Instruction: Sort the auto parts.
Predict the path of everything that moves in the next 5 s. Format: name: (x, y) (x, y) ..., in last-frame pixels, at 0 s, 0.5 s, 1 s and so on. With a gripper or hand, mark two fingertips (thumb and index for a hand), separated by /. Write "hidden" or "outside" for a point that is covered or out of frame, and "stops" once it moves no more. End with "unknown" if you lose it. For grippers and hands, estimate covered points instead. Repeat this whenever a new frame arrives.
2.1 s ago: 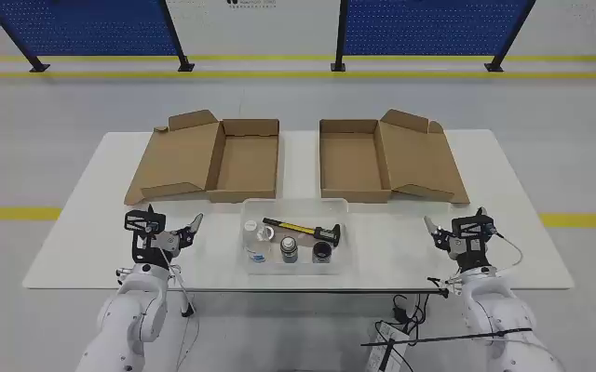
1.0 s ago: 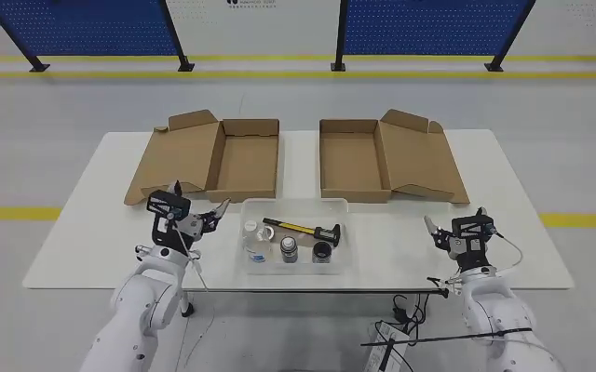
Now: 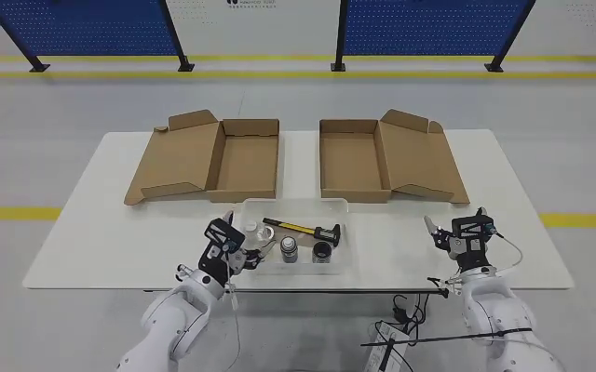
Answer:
clear plastic bottle with white cap: (253, 242) (253, 242) (256, 241) (258, 241) (261, 240) (259, 224) (270, 217) (277, 224) (277, 222) (280, 178) (274, 151)
robot's left gripper: (233, 215)/(280, 250) (235, 221)/(280, 250) (240, 224)/(282, 251) (245, 226)/(284, 252) (258, 226)/(280, 241) (255, 211)/(278, 226) (260, 190)/(285, 209) (279, 210)/(298, 243) (272, 202)/(292, 231) (279, 155)/(304, 175) (266, 134)/(293, 145)

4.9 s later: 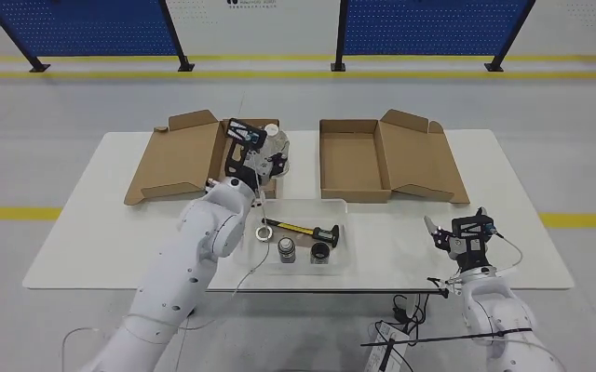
clear plastic bottle with white cap: (276, 152) (270, 148) (264, 144) (248, 148) (236, 157) (232, 163) (230, 166) (227, 170) (227, 170) hidden hidden
human hand with wristwatch on the left: outside outside (541, 49)/(539, 62) (505, 59)/(505, 67) (370, 63)/(374, 70) (269, 64)/(268, 72) (175, 79)/(172, 86) outside outside outside outside
human hand on the right: outside outside outside (398, 11)/(402, 14) outside outside outside (101, 36)/(106, 36) outside outside outside
robot's left gripper: (268, 135)/(295, 148) (265, 133)/(292, 144) (265, 132)/(292, 142) (238, 138)/(263, 143) (225, 147)/(249, 149) (224, 156)/(248, 157) (224, 159)/(247, 160) (210, 158)/(256, 161) (207, 139)/(257, 144) (218, 127)/(273, 137) (263, 181)/(305, 213)

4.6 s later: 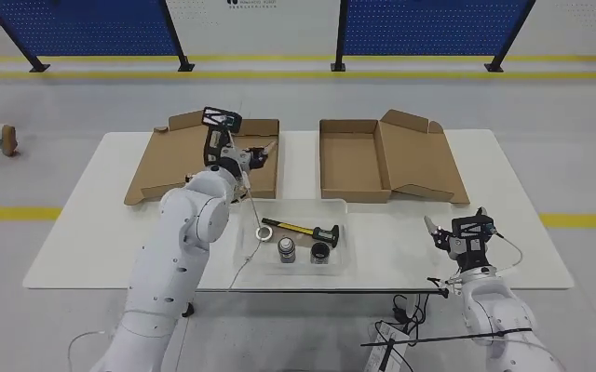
blue spray can: (287, 250) (287, 250) (287, 250) (287, 250) (287, 250) (287, 250) (287, 250) (287, 249) (288, 245) (294, 236) (303, 246)
robot's left gripper: (229, 134)/(282, 150) (263, 189)/(304, 221) (265, 192)/(304, 225) (273, 213)/(309, 246) (278, 232)/(315, 259) (269, 231)/(306, 258) (265, 232)/(303, 259) (271, 239)/(300, 261) (280, 245)/(294, 255) (288, 235)/(301, 246) (299, 233)/(310, 250)

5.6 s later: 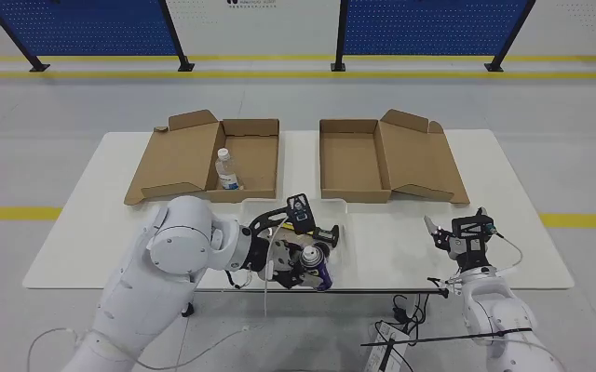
blue spray can: (317, 268) (310, 253) (300, 209) (296, 177) (294, 171) (284, 165) (267, 164) (258, 168) (254, 172) (252, 175) (251, 177)
robot's left gripper: (314, 262)/(320, 284) (309, 264)/(313, 286) (297, 207)/(308, 221) (290, 172)/(305, 182) (289, 171)/(304, 181) (275, 165)/(291, 172) (260, 164)/(277, 168) (253, 171)/(268, 176) (248, 173)/(264, 176) (246, 179)/(261, 181) (245, 181)/(261, 183)

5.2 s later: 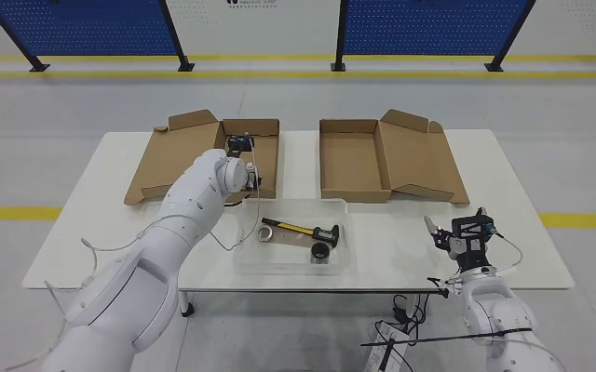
robot's left gripper: (245, 181)/(261, 183) (234, 179)/(269, 185) (234, 167)/(277, 176) (241, 142)/(286, 157) (254, 145)/(298, 176) (262, 178)/(301, 217) (278, 205)/(309, 247) (278, 205)/(309, 248) (293, 208)/(326, 245) (295, 219)/(328, 253) (292, 224)/(325, 256)

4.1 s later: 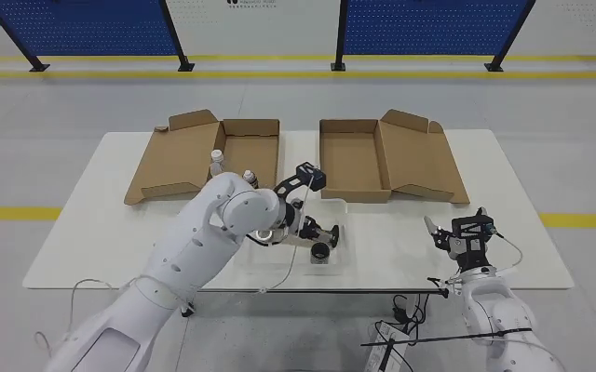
dark cylindrical container: (320, 253) (320, 253) (320, 253) (319, 253) (317, 253) (322, 257) (330, 264) (339, 270) (346, 309) (333, 321) (330, 282)
robot's left gripper: (297, 209)/(331, 244) (295, 222)/(328, 256) (292, 223)/(324, 254) (297, 231)/(319, 255) (305, 244)/(317, 259) (315, 251)/(316, 252) (326, 241)/(327, 241) (336, 258)/(337, 259) (348, 307)/(348, 308) (336, 318)/(336, 320) (331, 279)/(332, 280)

